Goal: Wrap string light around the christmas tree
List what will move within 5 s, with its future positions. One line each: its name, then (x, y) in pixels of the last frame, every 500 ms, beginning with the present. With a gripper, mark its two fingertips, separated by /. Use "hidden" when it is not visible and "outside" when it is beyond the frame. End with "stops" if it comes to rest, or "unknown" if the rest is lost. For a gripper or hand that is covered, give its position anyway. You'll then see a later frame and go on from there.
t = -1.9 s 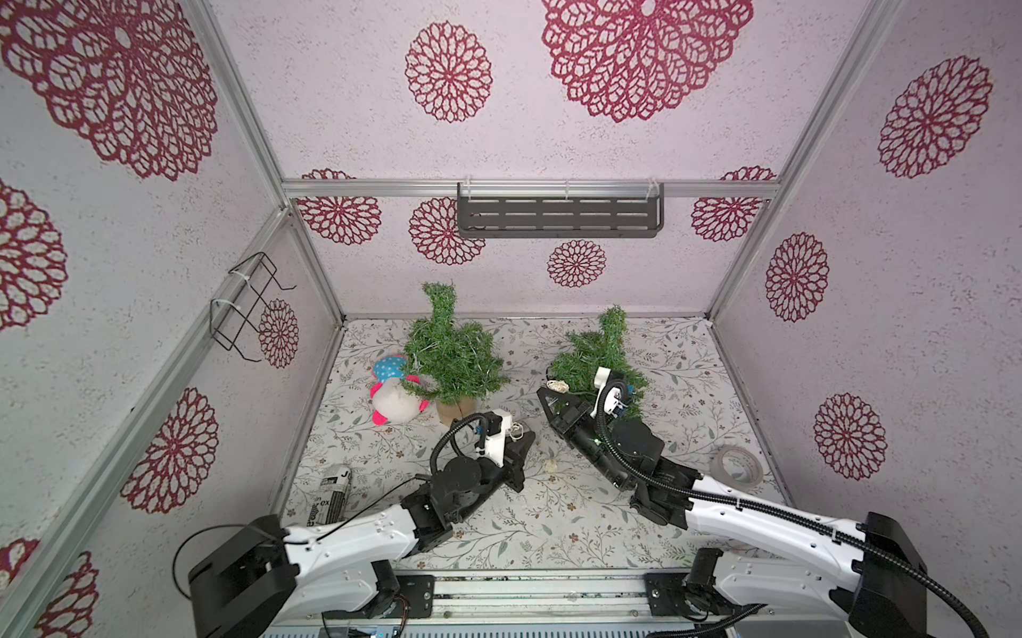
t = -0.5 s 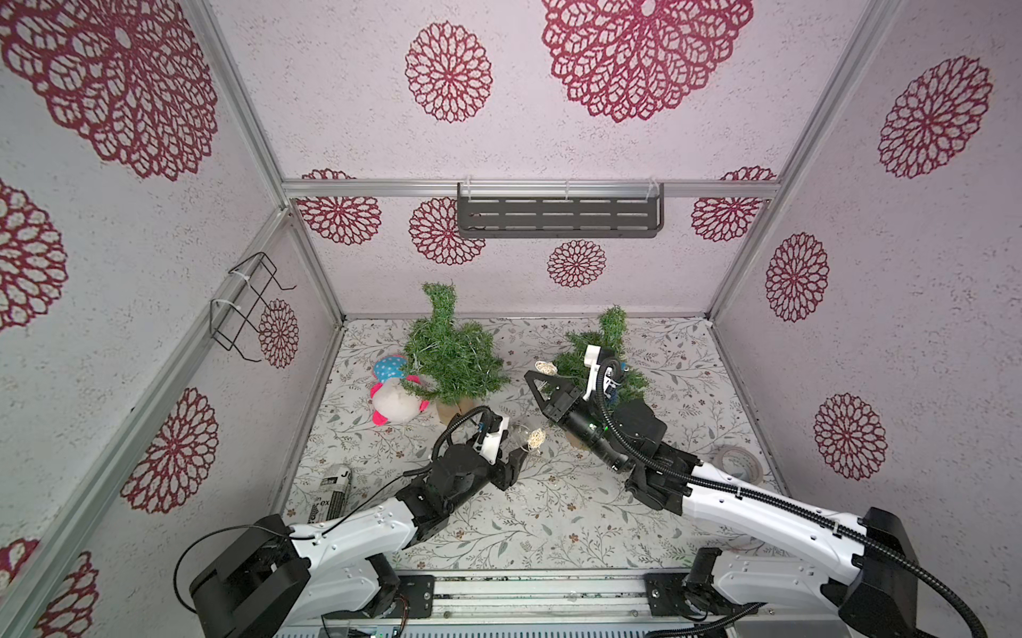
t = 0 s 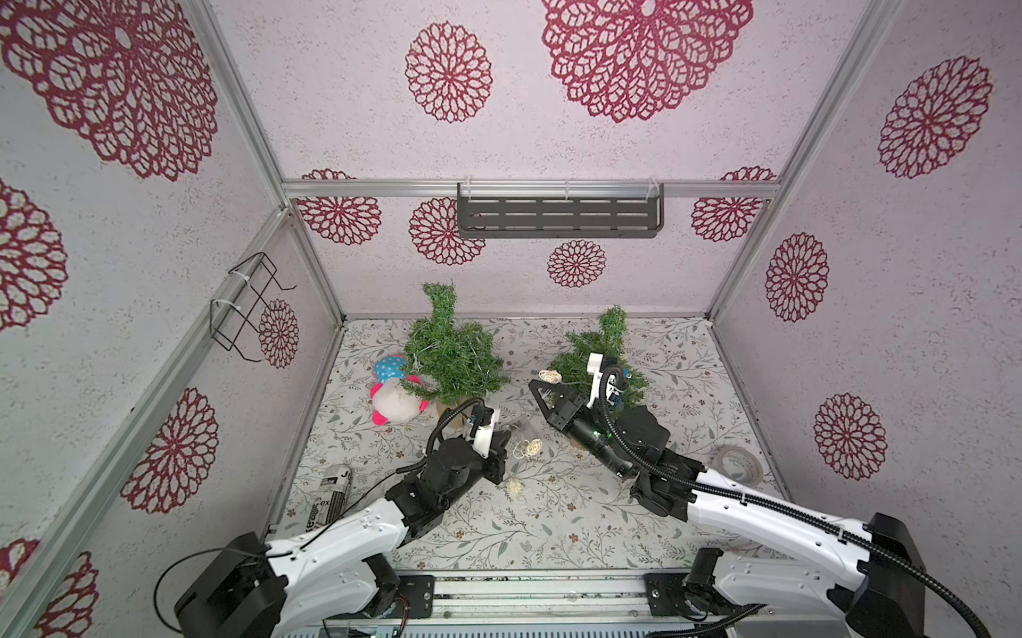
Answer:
string light with rattan balls: (538, 427) (524, 425) (531, 403) (537, 378) (546, 360) (555, 356) (561, 360) (562, 355) (562, 351) (565, 351) (580, 356)
robot's left gripper: (507, 433)/(508, 434) (480, 389)/(481, 389) (477, 340)/(479, 341) (500, 285)/(502, 285) (527, 279)/(528, 279) (563, 227)/(564, 227) (575, 244)/(577, 245) (566, 240)/(567, 241) (541, 233)/(558, 246) (525, 250)/(551, 267) (512, 266)/(543, 285)
robot's right gripper: (531, 382)/(532, 383) (553, 419)/(574, 427) (619, 398)/(652, 405) (679, 334)/(700, 346) (613, 315)/(624, 319) (576, 319)/(592, 314) (568, 310)/(587, 304) (602, 291)/(603, 291) (611, 274)/(612, 273) (615, 275)/(616, 275) (629, 260)/(630, 260)

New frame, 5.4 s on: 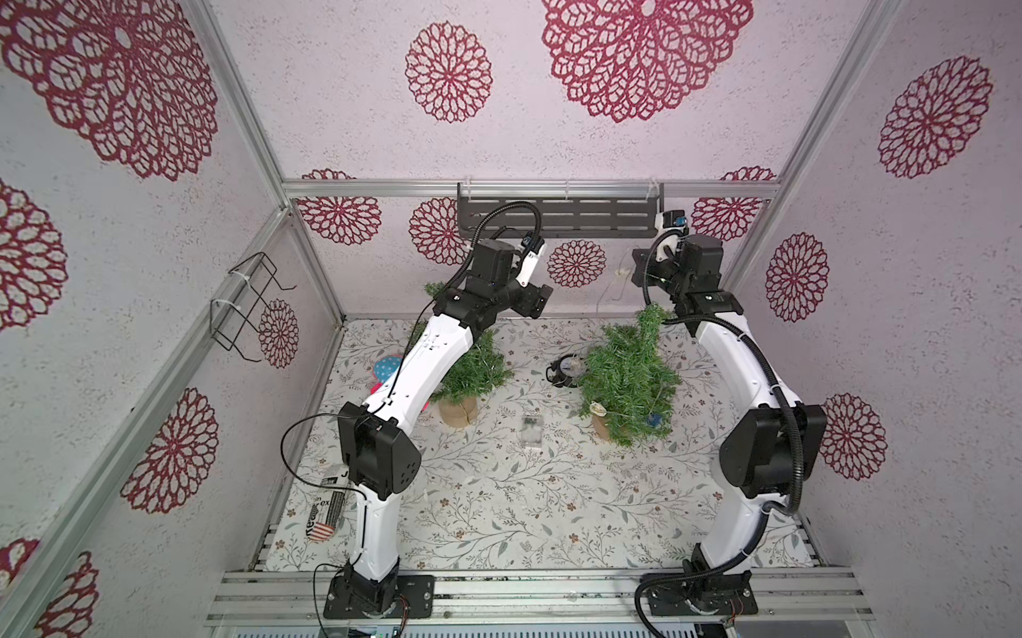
string light with rattan balls: (594, 360) (604, 365) (613, 369) (615, 370) (596, 370) (597, 360) (604, 348) (610, 348) (608, 370) (603, 386) (596, 391)
small christmas tree with blue ball: (629, 378) (634, 378) (639, 378) (637, 379) (604, 381) (593, 381) (589, 380) (592, 374) stops
robot's left gripper: (521, 273)/(552, 291) (580, 311)/(615, 340) (625, 319)/(657, 345) (651, 323)/(668, 338) (630, 335)/(636, 340) (607, 338)/(613, 342) (607, 335)/(612, 339) (613, 327)/(619, 333) (589, 338)/(614, 358) (572, 360)/(598, 379) (593, 398)/(618, 424)
robot's right gripper: (636, 251)/(638, 251) (638, 279)/(639, 279) (641, 273)/(642, 273) (642, 273)/(643, 273) (641, 288)/(642, 288) (662, 274)/(663, 274) (707, 230)/(709, 230) (731, 269)/(733, 269) (694, 334)/(695, 334) (663, 347)/(664, 347) (625, 363)/(626, 363)

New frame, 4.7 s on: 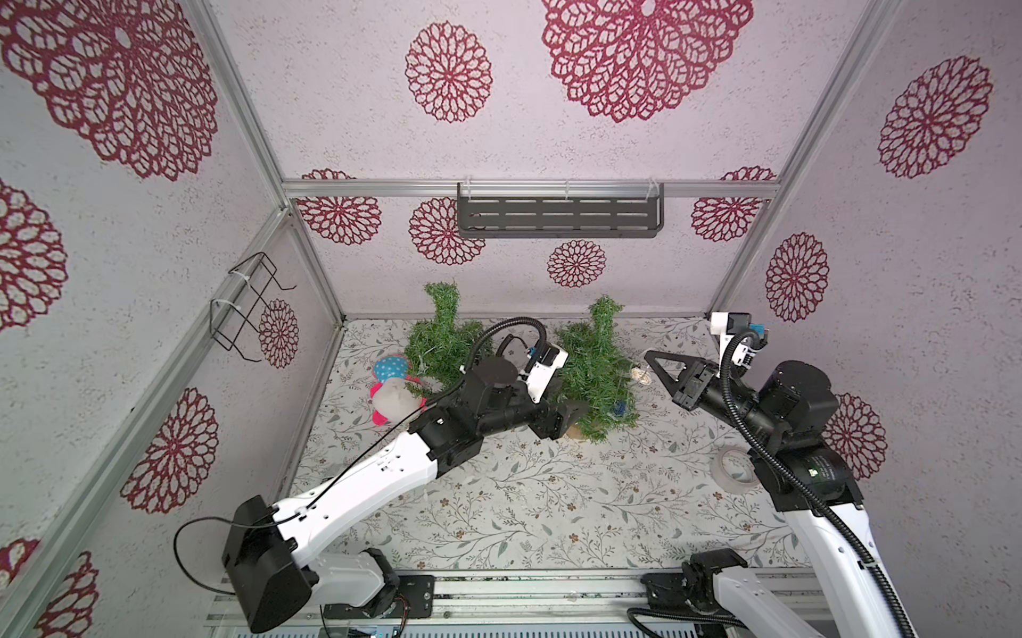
string light with rattan balls: (600, 391) (592, 391) (584, 391) (574, 379) stops
robot's left gripper: (563, 385)/(588, 406) (600, 400)/(617, 418) (545, 408)/(547, 408) (496, 337)/(498, 338) (512, 300)/(513, 300) (550, 282)/(551, 283) (572, 289)/(573, 290) (589, 283)/(590, 286) (584, 298)/(586, 302) (589, 301)/(591, 305) (576, 299)/(589, 322)
robot's right gripper: (646, 354)/(647, 354) (616, 363)/(617, 363) (601, 361)/(615, 360) (652, 305)/(673, 308) (610, 293)/(624, 295) (589, 300)/(600, 296) (593, 299)/(607, 295) (589, 309)/(603, 295) (574, 315)/(587, 297) (570, 306)/(578, 293) (586, 308)/(589, 304)

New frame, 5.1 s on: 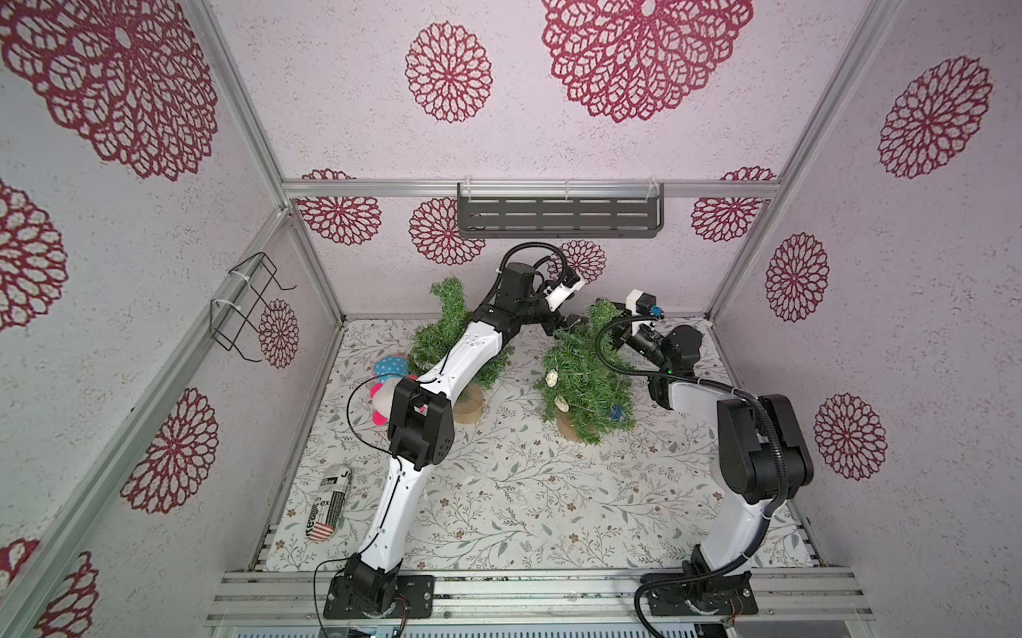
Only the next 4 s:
robot's left gripper: (573, 295)/(587, 319) (554, 265)/(577, 296) (542, 282)/(558, 318) (521, 274)/(539, 311) (522, 267)/(551, 297) (548, 232)/(585, 259) (449, 240)/(496, 256) (348, 373)/(396, 364) (363, 400)/(405, 393)
robot's right gripper: (591, 306)/(597, 300) (598, 303)/(616, 289) (614, 303)/(636, 291) (626, 310)/(652, 304) (642, 347)/(669, 352) (639, 360)/(663, 368) (643, 369)/(668, 376) (686, 389)/(717, 400) (669, 412)/(701, 419)

